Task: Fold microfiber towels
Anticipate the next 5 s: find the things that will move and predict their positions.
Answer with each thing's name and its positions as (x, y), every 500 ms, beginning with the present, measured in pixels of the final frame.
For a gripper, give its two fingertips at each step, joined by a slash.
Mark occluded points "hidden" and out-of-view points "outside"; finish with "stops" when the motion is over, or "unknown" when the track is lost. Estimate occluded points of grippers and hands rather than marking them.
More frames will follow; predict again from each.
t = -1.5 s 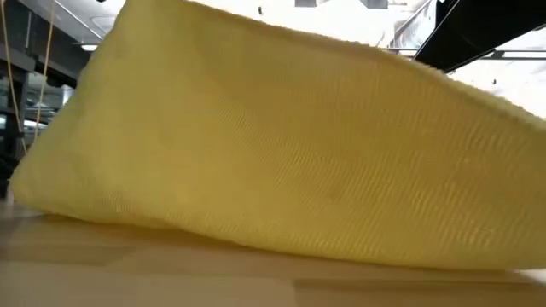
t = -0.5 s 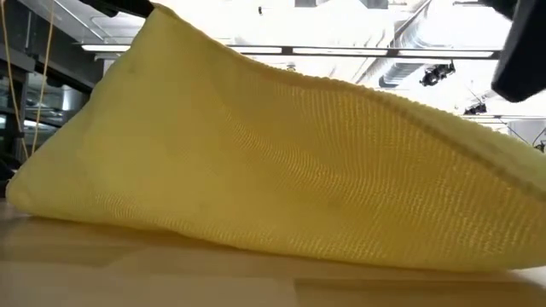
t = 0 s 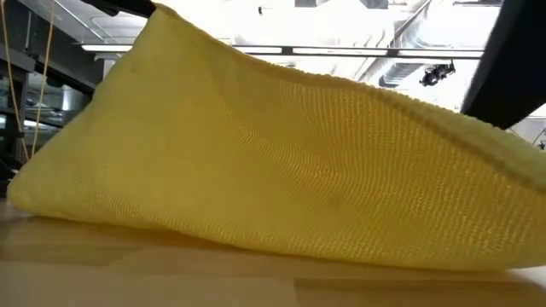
yellow microfiber towel: (269, 160) (269, 163) (269, 166) (269, 167) (266, 166) (260, 164) (254, 138) (221, 155) (188, 173) (218, 180) (215, 191)
robot's left gripper: outside outside outside outside outside outside outside (67, 24)/(67, 24) (103, 54)/(103, 54) (120, 99)/(120, 99) (104, 134)/(104, 134)
robot's right gripper: outside/(476, 133) (483, 160)/(440, 127) (355, 150)/(368, 129) (491, 195)/(465, 153) (524, 187)/(485, 142) (507, 163)/(493, 147) (458, 48)/(457, 48) (350, 85)/(350, 85) (334, 130)/(334, 130) (350, 149)/(350, 149) (338, 157)/(338, 157)

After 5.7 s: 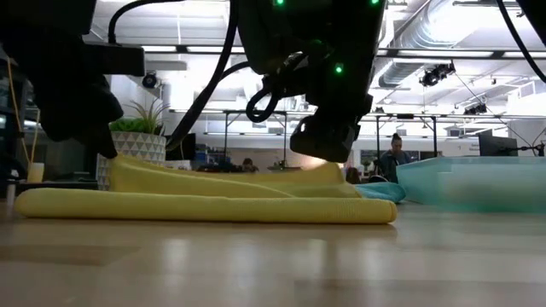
yellow microfiber towel: (212, 197) (212, 198) (212, 198) (212, 198) (197, 203) (172, 210) (155, 211) stops
robot's left gripper: (110, 134)/(111, 136) (96, 92)/(96, 102) (85, 83)/(55, 83) (84, 144)/(83, 144) (27, 178)/(27, 178) outside outside outside outside outside outside
robot's right gripper: (331, 158)/(334, 152) (365, 140)/(363, 116) (384, 121)/(380, 116) (347, 151)/(347, 151) (348, 218)/(348, 218) (348, 219)/(348, 219) (333, 172)/(333, 172) (354, 182)/(350, 179) (361, 187)/(345, 177) (335, 133)/(314, 131) (322, 236)/(307, 216)

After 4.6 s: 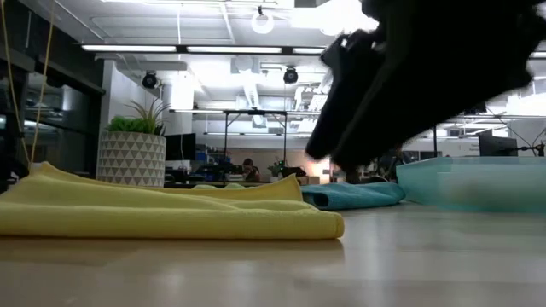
yellow microfiber towel: (152, 211) (152, 211) (171, 211) (179, 188) (172, 178) (171, 183) (167, 193) (168, 199) stops
robot's left gripper: outside outside outside outside outside (36, 118)/(36, 118) (26, 154)/(26, 154) (33, 151)/(28, 154) (66, 109)/(45, 113) (80, 150)/(68, 155) (79, 156)/(75, 158)
robot's right gripper: (335, 165)/(311, 156) (315, 231)/(306, 218) (367, 224)/(366, 224) (318, 141)/(318, 141) (315, 150)/(315, 150) (325, 152)/(325, 152) (322, 179)/(322, 179) (322, 189)/(329, 184) (337, 153)/(341, 135) (404, 182)/(412, 180) (350, 201)/(374, 225)

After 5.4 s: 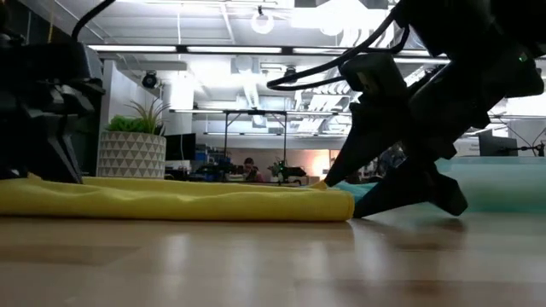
yellow microfiber towel: (169, 200) (173, 202) (191, 200) (241, 197) (290, 194) (308, 187) (280, 185) (256, 191) (238, 190) (227, 190) (223, 192)
robot's left gripper: (74, 165)/(74, 165) (76, 191)/(76, 191) (96, 186)/(96, 186) (142, 135)/(142, 135) (180, 167)/(180, 167) (175, 193)/(175, 193) (174, 194)/(174, 194) (178, 189)/(178, 189) (165, 162)/(165, 162) (132, 176)/(132, 176) (160, 50)/(160, 50)
robot's right gripper: (332, 203)/(356, 229) (299, 202)/(325, 227) (318, 216)/(323, 220) (403, 204)/(404, 205) (425, 198)/(425, 198) (410, 131)/(410, 131) (325, 115)/(325, 115) (282, 164)/(282, 164) (256, 156)/(261, 160) (194, 76)/(220, 110) (307, 116)/(323, 121)

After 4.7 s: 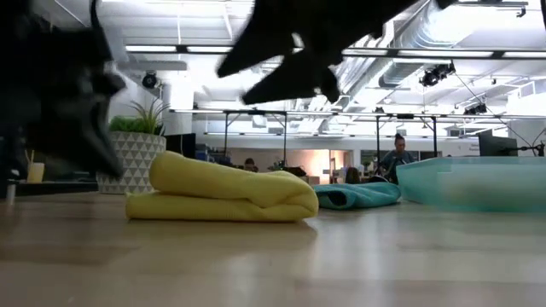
yellow microfiber towel: (223, 192) (223, 192) (215, 196) (217, 196) (219, 196) (221, 195) (222, 195) (222, 195) (222, 195) (246, 193) (258, 192)
robot's left gripper: (117, 153)/(117, 153) (207, 73)/(207, 73) (198, 169)/(198, 169) (199, 200)/(199, 200) (195, 201)/(195, 201) (195, 200)/(195, 200) (196, 200)/(196, 200) (195, 201)/(195, 201) (195, 201)/(195, 201) (183, 89)/(183, 89) outside
robot's right gripper: (218, 76)/(241, 100) (341, 149)/(353, 152) (312, 177)/(337, 199) (283, 180)/(308, 212) (274, 155)/(298, 193) (286, 183)/(314, 213) (278, 178)/(305, 208) (262, 175)/(289, 208) (259, 192)/(285, 215) (292, 203)/(293, 203) (305, 190)/(306, 190)

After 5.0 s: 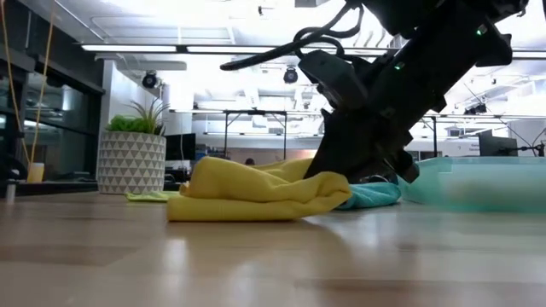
yellow microfiber towel: (258, 192) (258, 175) (340, 122) (387, 148) (427, 153) (463, 168) (475, 174) stops
robot's right gripper: (305, 190)/(306, 190) (298, 161)/(298, 161) (350, 93)/(350, 93) (396, 128)/(396, 128) (448, 132)/(448, 132) (476, 156)/(476, 156) (480, 165)/(485, 162) (467, 143)/(483, 134) (444, 148)/(460, 142) (430, 181)/(444, 175) (430, 173)/(443, 167)

